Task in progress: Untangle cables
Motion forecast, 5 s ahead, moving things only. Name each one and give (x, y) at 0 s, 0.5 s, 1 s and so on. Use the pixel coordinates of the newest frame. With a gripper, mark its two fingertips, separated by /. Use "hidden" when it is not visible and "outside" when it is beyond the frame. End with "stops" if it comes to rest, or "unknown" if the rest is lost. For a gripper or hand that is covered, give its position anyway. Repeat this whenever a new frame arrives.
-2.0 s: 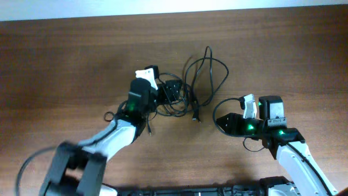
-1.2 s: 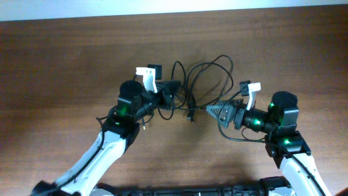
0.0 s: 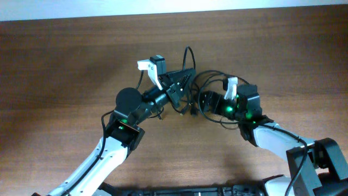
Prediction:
short black cable: (182, 90) (188, 91) (189, 95) (185, 90) (182, 84) (162, 72) (98, 73) (117, 87) (72, 73) (34, 60) (32, 60)
long black cable: (200, 96) (202, 96) (202, 98) (201, 99) (206, 97) (208, 98) (220, 99) stops
black cable with thick plugs: (219, 90) (220, 91) (220, 94) (219, 95) (224, 95) (225, 94) (235, 94) stops
robot's left gripper: (193, 71)/(193, 71) (203, 82)/(203, 82) (207, 89)/(207, 89) (196, 77)/(196, 77) (191, 68)/(191, 68) (126, 46)/(126, 46) (99, 44)/(99, 44) (113, 66)/(113, 66) (79, 38)/(79, 38) (33, 30)/(33, 30) (8, 24)/(8, 24)
robot's right gripper: (194, 94)/(208, 98) (200, 85)/(212, 83) (195, 94)/(208, 88) (205, 100)/(212, 92) (181, 106)/(187, 102) (210, 101)/(210, 101) (234, 105)/(241, 107) (225, 114)/(246, 119) stops

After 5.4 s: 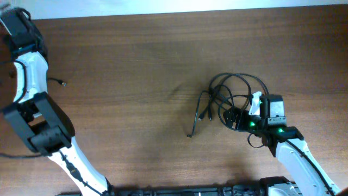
short black cable: (30, 60) (16, 41) (30, 60) (34, 64) (35, 63) (34, 61) (35, 61) (42, 68) (47, 71) (48, 71) (43, 63)
robot's left gripper: (16, 35)/(16, 35) outside (5, 19)/(5, 19) (26, 48)/(34, 42) (7, 46)/(30, 27) (53, 96)/(60, 73) (45, 105)/(42, 83) (41, 101)/(41, 101) (32, 101)/(37, 85) (45, 111)/(50, 98) (35, 95)/(35, 95)

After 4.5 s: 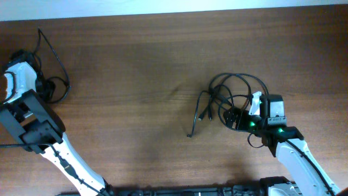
short black cable: (48, 71) (43, 63) (27, 49) (21, 45) stops
robot's left gripper: (45, 111)/(50, 98) (35, 95)/(35, 95) outside/(6, 55) (8, 65)/(23, 41) (61, 50)/(83, 30) (103, 48)/(129, 34) (100, 50)/(130, 39) (101, 61)/(139, 59) (119, 91)/(149, 90) (134, 97)/(161, 94) (141, 94)/(167, 92)
robot's right gripper: (225, 114)/(246, 119) (225, 114)/(246, 119) (225, 114)/(246, 119) (225, 114)/(246, 119) (225, 114)/(246, 119) (225, 111)/(246, 115) (215, 107)/(231, 112) (213, 105)/(226, 106) (240, 104)/(252, 112) (240, 105)/(251, 114) (237, 107)/(248, 118)

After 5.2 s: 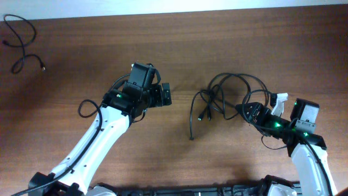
long black cable: (219, 99) (219, 99) (217, 99) (208, 89) (195, 93) (194, 88) (196, 89) (196, 90) (197, 92) (200, 97) (209, 108)
black cable with thick plugs: (235, 94) (235, 94) (233, 94) (227, 88) (222, 77) (223, 59) (222, 67) (223, 72) (223, 71) (223, 66) (239, 98)
robot's left gripper: (142, 96)/(168, 92) (145, 92)/(170, 87) (145, 92)/(170, 87) (146, 92)/(171, 87) (146, 92)/(171, 87) (146, 92)/(171, 88) (146, 92)/(171, 88) (158, 101)/(173, 81) (180, 92)/(184, 70) (179, 106)/(179, 106) (163, 113)/(163, 113)
robot's right gripper: (237, 107)/(248, 117) (218, 100)/(233, 99) (220, 98)/(220, 98) (203, 64)/(203, 64) (218, 65)/(218, 65) (237, 30)/(237, 30) (220, 48)/(220, 48) (220, 51)/(220, 51) (220, 61)/(220, 61) (232, 35)/(232, 35) outside

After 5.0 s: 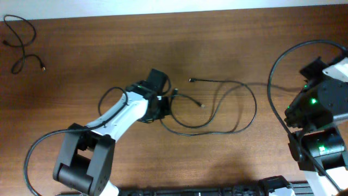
long black cable: (209, 108) (186, 108) (162, 109) (158, 109) (158, 109) (158, 109) (158, 109) (158, 110) (158, 110) (158, 110) (160, 104)
black cable with thick plugs: (239, 98) (226, 102) (212, 107) (208, 112) (207, 114) stops
robot's left gripper: (163, 113)/(163, 113) (115, 89)/(115, 89) (93, 94)/(93, 94) (95, 94)/(95, 94) (95, 94)/(95, 94) (95, 94)/(95, 94) (94, 94)/(96, 94) (95, 96)/(96, 95) (94, 96)/(96, 95) (94, 97)/(96, 95) (105, 95)/(105, 95)
robot's right gripper: outside (326, 61)/(326, 61) (248, 74)/(248, 74) (220, 101)/(222, 101) (196, 107)/(201, 107) (202, 105)/(208, 106) (201, 105)/(207, 106) (202, 106)/(206, 106) (197, 102)/(207, 104) (193, 110)/(204, 111) (194, 111)/(206, 112)

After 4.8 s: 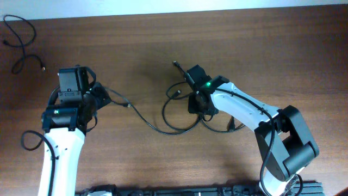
long black cable: (160, 108) (160, 99) (160, 99) (160, 99) (160, 99) (162, 99) (164, 99) stops
black cable with thick plugs: (206, 114) (206, 114) (206, 114) (206, 114) (206, 114) (225, 111) (256, 106) (276, 104) (258, 112) (253, 114) (253, 114)
robot's left gripper: (97, 96)/(97, 96) (120, 95)/(120, 95) (129, 98)/(129, 98) (133, 100)/(133, 100) (130, 100)/(133, 99) (123, 103)/(140, 96) (120, 105)/(143, 94) (120, 105)/(143, 94) (125, 106)/(147, 94) (135, 104)/(157, 93) (161, 117)/(176, 107)
robot's right gripper: (193, 109)/(204, 110) (189, 110)/(209, 113) (188, 110)/(212, 112) (201, 96)/(222, 108) (206, 93)/(219, 106) (218, 98)/(218, 98) (237, 70)/(237, 70) (302, 76)/(302, 76) (259, 91)/(259, 91) (246, 90)/(261, 102) (244, 89)/(263, 104)

